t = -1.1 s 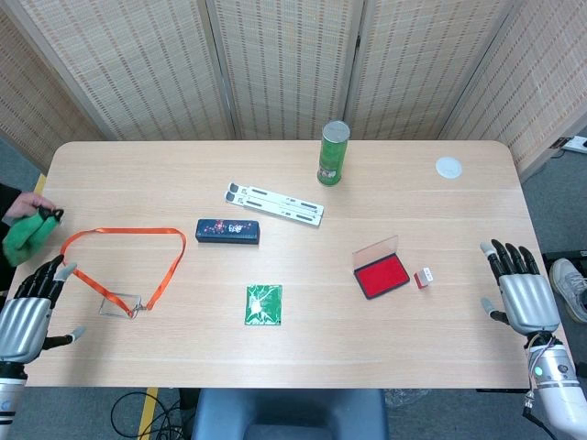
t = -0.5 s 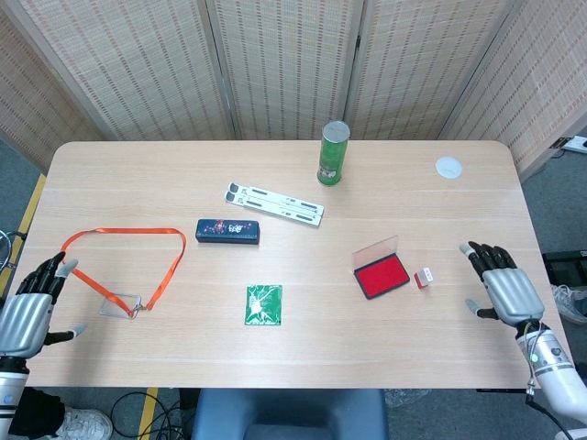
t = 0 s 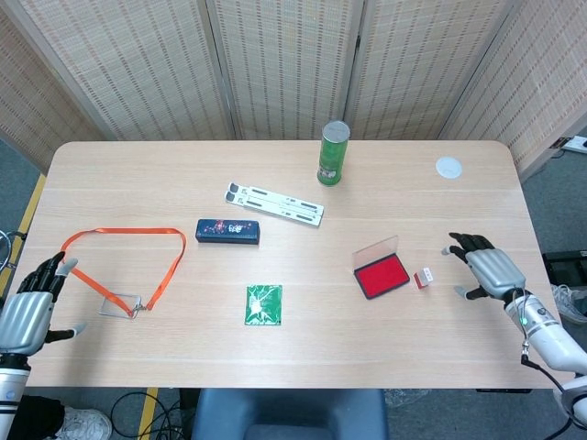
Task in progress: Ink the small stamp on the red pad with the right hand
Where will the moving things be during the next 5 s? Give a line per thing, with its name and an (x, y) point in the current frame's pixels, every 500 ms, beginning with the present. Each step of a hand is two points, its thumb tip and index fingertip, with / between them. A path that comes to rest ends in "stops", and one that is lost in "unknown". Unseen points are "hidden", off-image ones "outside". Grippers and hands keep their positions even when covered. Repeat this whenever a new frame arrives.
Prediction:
small red and white stamp: (423, 278) (423, 278) (423, 278) (423, 278) (423, 278) (421, 279) (414, 279) (396, 276) (387, 274) stops
right robot hand: (455, 288)/(443, 253) (433, 287)/(420, 255) (430, 285)/(419, 259) (429, 283)/(420, 266) (429, 283)/(422, 268) (426, 284)/(420, 269) (420, 284)/(413, 269) (402, 281)/(394, 266) (392, 280)/(384, 266) stops

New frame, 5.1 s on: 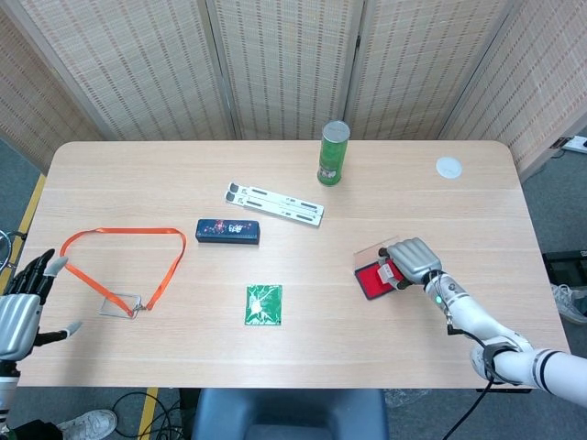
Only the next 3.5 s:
small red and white stamp: (385, 273) (388, 296) (386, 312) stops
right robot hand: (389, 279)/(381, 265) (393, 302)/(384, 288) (391, 318)/(380, 303) (390, 317)/(379, 303) (394, 319)/(377, 296) (408, 319)/(377, 272) (450, 306)/(431, 252) (493, 297)/(491, 240)

